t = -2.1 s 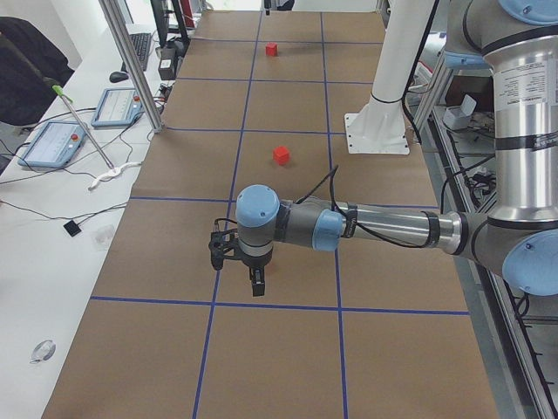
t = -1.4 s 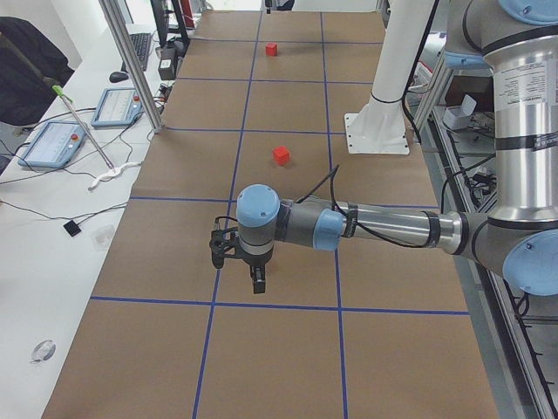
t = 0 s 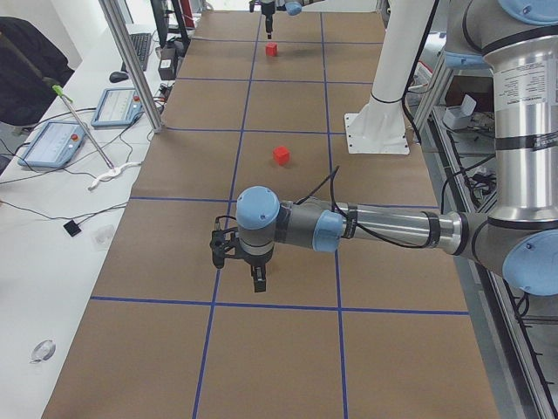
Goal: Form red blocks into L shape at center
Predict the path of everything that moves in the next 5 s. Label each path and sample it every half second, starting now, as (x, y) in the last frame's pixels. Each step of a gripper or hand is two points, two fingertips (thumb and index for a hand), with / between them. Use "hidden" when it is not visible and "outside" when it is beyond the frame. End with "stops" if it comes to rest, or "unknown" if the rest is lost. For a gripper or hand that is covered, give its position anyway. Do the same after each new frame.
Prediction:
red cube: (271, 50) (271, 50) (271, 50) (271, 50) (270, 50) (268, 47) (268, 61) (273, 92) (271, 109) (269, 123) (269, 124)
robot's right gripper: (271, 40)/(272, 34) (272, 48)/(273, 41) (272, 49)/(273, 42) (272, 52)/(273, 45) (272, 53)/(273, 48) (268, 49)/(268, 46) (265, 59)/(267, 57) (270, 96)/(273, 92) (267, 120)/(270, 115) (266, 127)/(268, 122) (267, 128)/(269, 122)

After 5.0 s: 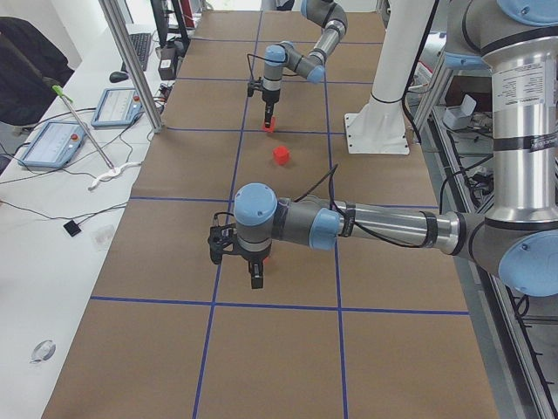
robot's left gripper: (256, 282)/(254, 252) (255, 282)/(253, 251) (255, 281)/(253, 251) (252, 278)/(251, 247) (250, 241)/(250, 213) (259, 183)/(253, 160) (287, 156)/(277, 140) (299, 155)/(288, 142) (295, 153)/(285, 140) (294, 155)/(284, 142) (290, 158)/(281, 146)
robot's right gripper: (267, 128)/(269, 122) (268, 130)/(269, 123) (269, 130)/(270, 123) (266, 126)/(267, 116) (263, 93)/(265, 85) (262, 59)/(264, 52) (261, 49)/(263, 42) stops

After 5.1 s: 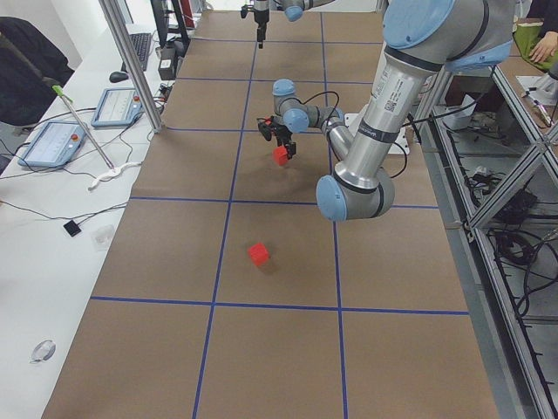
red cube: (281, 155) (274, 152) (265, 142) (257, 130) (252, 122) (255, 123) (257, 123) stops
seated person's hand: outside outside outside outside (68, 78)/(74, 81) (113, 72)/(120, 75) (107, 73)/(114, 76) (101, 74)/(108, 77) stops
robot's left gripper: (289, 159)/(280, 147) (277, 159)/(272, 151) (263, 144)/(262, 136) (252, 131)/(255, 124) (248, 125)/(251, 119) (252, 126)/(255, 119) (255, 127)/(257, 121) stops

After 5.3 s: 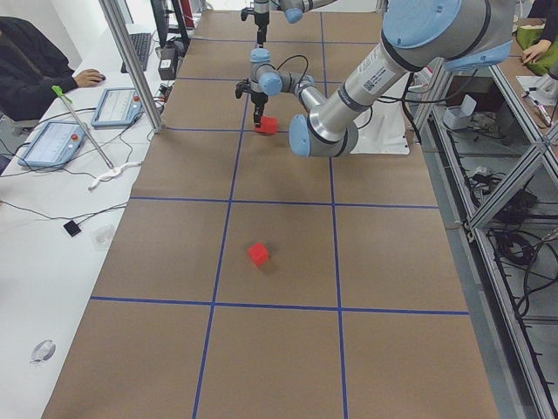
red cube: (258, 254) (258, 254) (258, 254) (258, 254) (258, 254) (258, 254) (258, 254) (258, 254) (258, 254) (255, 246) (252, 238)
robot's left gripper: (258, 128)/(260, 121) (259, 129)/(261, 121) (256, 119)/(259, 107) (253, 139)/(257, 125) (247, 193)/(246, 175) (242, 250)/(234, 229) (249, 261)/(234, 242) (252, 262)/(236, 243) (259, 262)/(245, 244) (261, 264)/(249, 248) (256, 251)/(248, 240)

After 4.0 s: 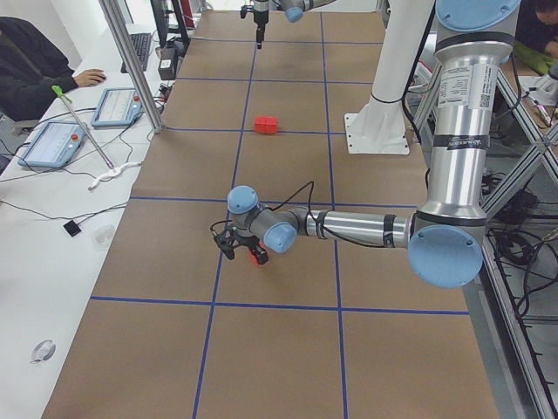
red cube: (258, 254) (255, 246) (252, 237) (254, 203) (257, 162) (259, 133) stops
robot's left gripper: (259, 262)/(245, 244) (262, 264)/(249, 248) (256, 250)/(248, 239) (242, 204)/(232, 196) (257, 156)/(245, 153) (266, 136)/(255, 134) stops

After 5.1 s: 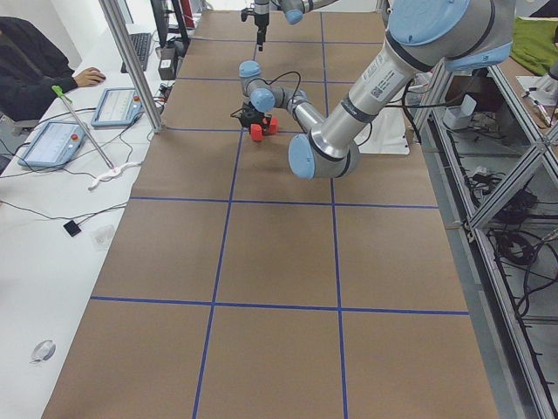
robot's left gripper: (262, 135)/(252, 134) (263, 135)/(252, 134) (264, 135)/(253, 134) (264, 135)/(253, 134) (264, 134)/(253, 133) (264, 134)/(254, 134) (268, 133)/(250, 131) (269, 129)/(250, 128) (270, 136)/(251, 132) (266, 176)/(248, 165) (251, 214)/(238, 195)
robot's right gripper: (261, 52)/(264, 44) (262, 52)/(264, 44) (261, 52)/(264, 44) (262, 52)/(264, 44) (262, 52)/(264, 44) (262, 52)/(264, 44) (262, 52)/(264, 44) (262, 52)/(264, 44) (262, 52)/(264, 44) (262, 50)/(264, 42) (260, 40)/(263, 32)

